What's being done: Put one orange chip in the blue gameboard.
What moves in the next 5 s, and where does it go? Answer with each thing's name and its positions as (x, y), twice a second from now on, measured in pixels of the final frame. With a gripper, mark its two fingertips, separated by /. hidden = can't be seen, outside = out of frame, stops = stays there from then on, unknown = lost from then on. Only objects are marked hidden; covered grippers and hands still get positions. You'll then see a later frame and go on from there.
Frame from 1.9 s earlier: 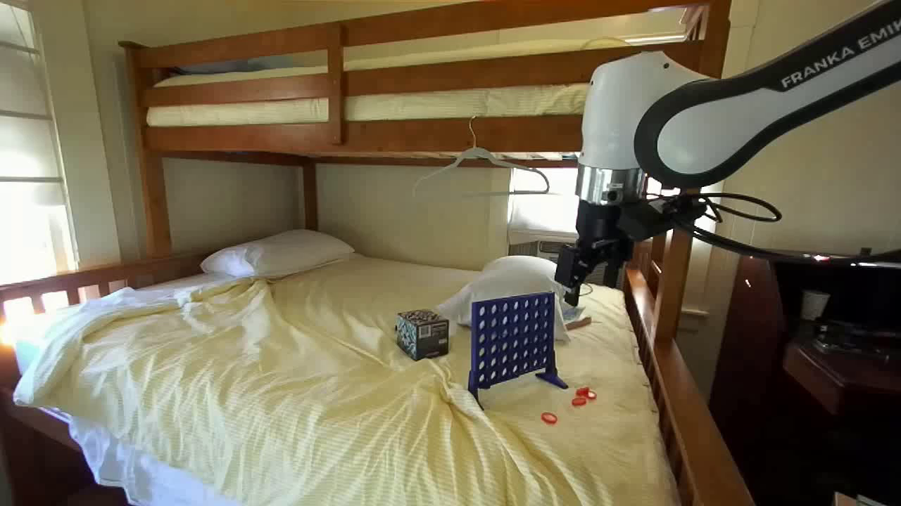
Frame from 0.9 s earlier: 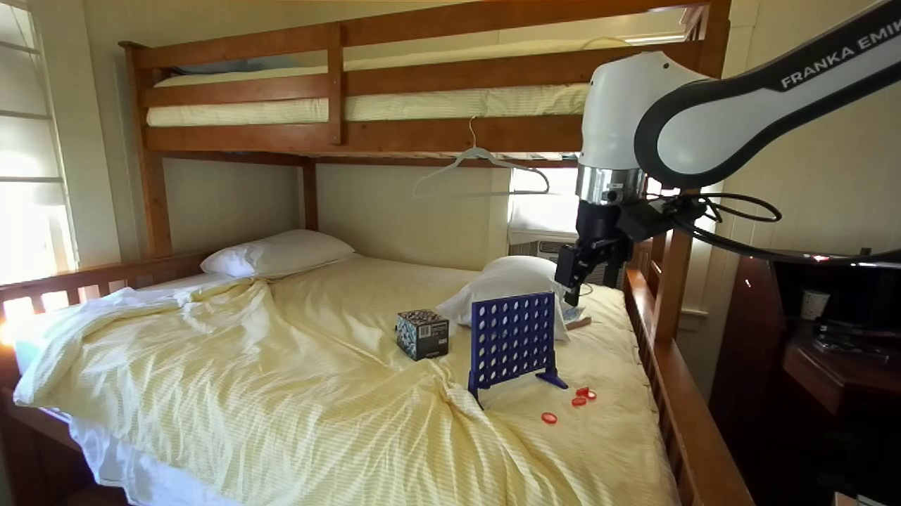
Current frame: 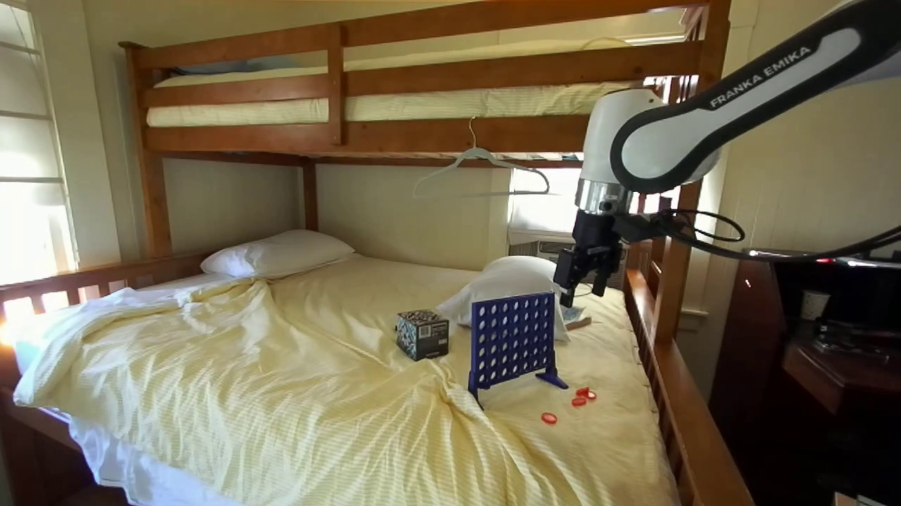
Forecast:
gripper: (596, 294)/(566, 305) (570, 316)/(547, 324) (564, 348)/(539, 357) (561, 364)/(534, 373) (562, 367)/(532, 374) (554, 387)/(525, 395) (544, 398)/(517, 408) (544, 400)/(518, 411) (547, 407)/(522, 418) (545, 415)/(528, 423) (551, 414)/(530, 425)

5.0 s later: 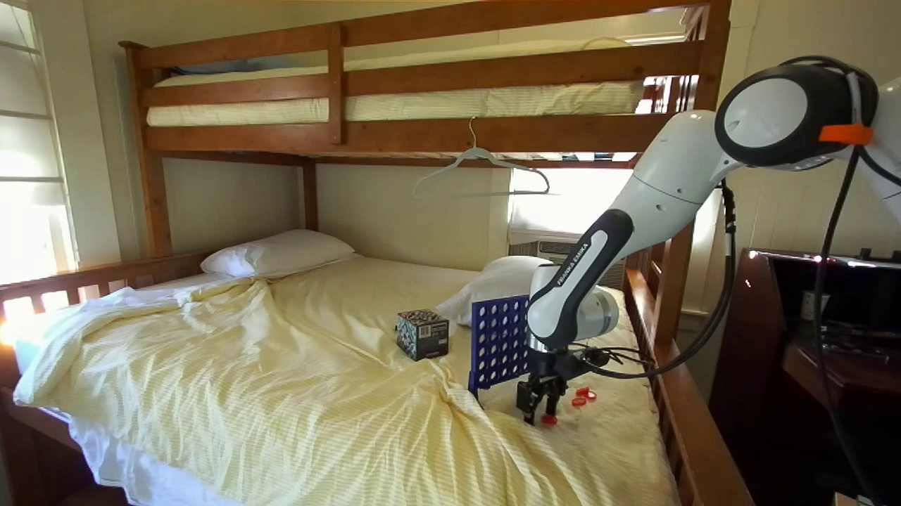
orange game chip: (549, 420) (549, 422) (553, 423) (553, 424) (553, 424) (553, 424) (553, 425) (553, 426) (553, 426) (551, 420) (549, 392)
gripper: (551, 414)/(530, 425) (545, 420)/(537, 424) (543, 421)/(539, 423) (550, 418)/(533, 427) (559, 419)/(535, 434) (559, 421)/(540, 433) (556, 423)/(541, 432) (557, 421)/(541, 431) (555, 424)/(546, 429) (553, 420)/(544, 425) (546, 398)/(536, 402)

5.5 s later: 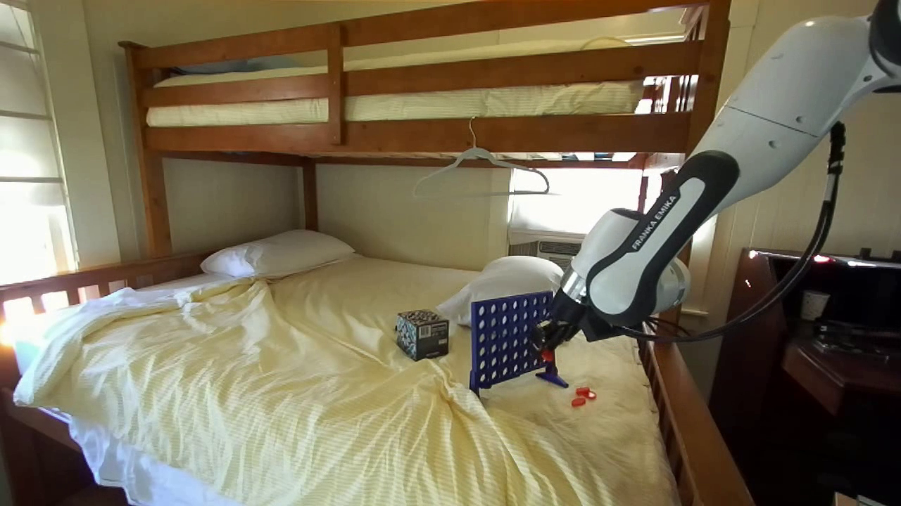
orange game chip: (548, 356) (549, 320) (548, 296) (546, 291) (546, 291) (546, 291) (546, 283) (546, 270) (544, 267) (537, 272) (530, 275)
gripper: (546, 352)/(535, 355) (553, 309)/(542, 310) (546, 287)/(535, 288) (546, 284)/(535, 285) (546, 284)/(535, 285) (546, 284)/(535, 285) (547, 277)/(535, 278) (548, 264)/(536, 264) (547, 261)/(535, 262) (537, 268)/(527, 269) (530, 270)/(520, 271)

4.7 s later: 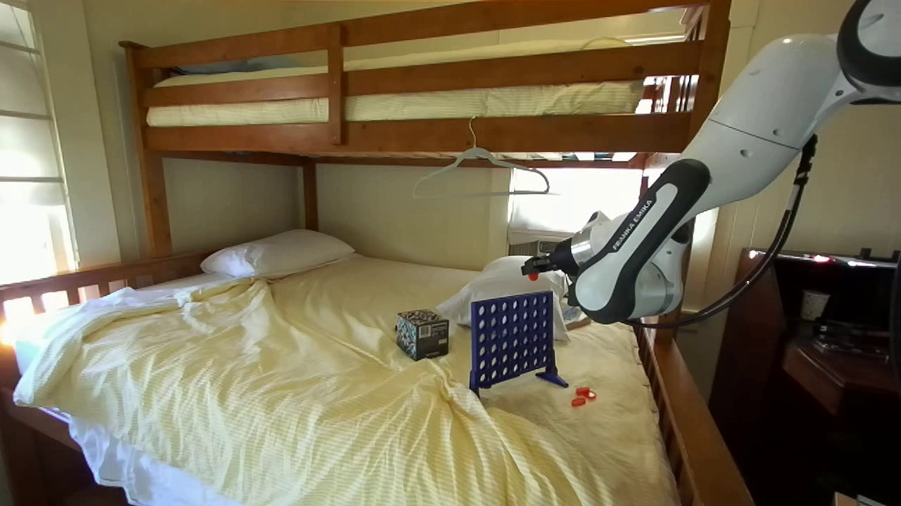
orange game chip: (532, 275) (528, 276) (524, 280) (519, 285) (516, 288) (515, 291) (514, 292) (514, 293) (513, 293) (513, 294) (514, 348)
gripper: (533, 270)/(523, 271) (529, 270)/(518, 272) (524, 275)/(514, 277) (518, 279)/(508, 282) (515, 282)/(506, 284) (514, 283)/(505, 286) (513, 284)/(504, 287) stops

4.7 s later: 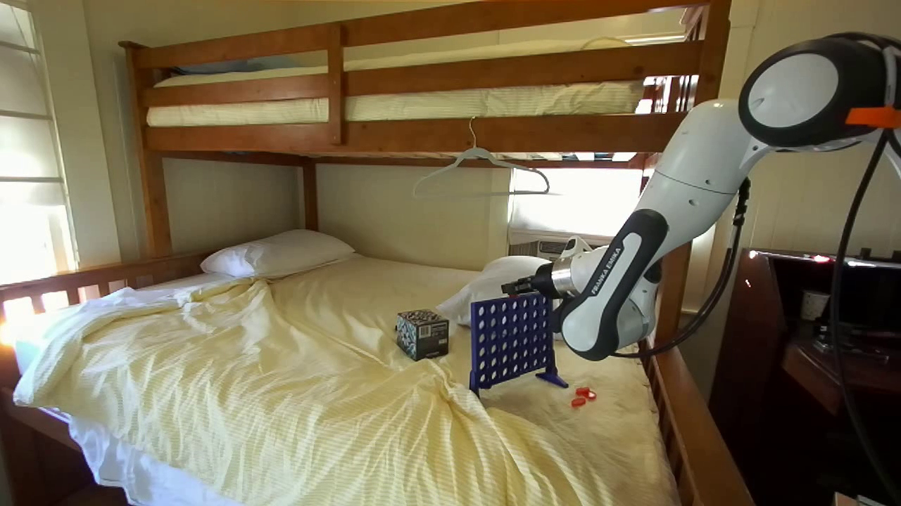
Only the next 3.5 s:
orange game chip: (512, 294) (515, 370) stops
gripper: (512, 287)/(503, 290) (520, 288)/(499, 294) (522, 286)/(497, 293) (531, 279)/(505, 284) (555, 286)/(528, 290) (583, 290)/(556, 296) (602, 298)/(578, 308) (602, 294)/(581, 305)

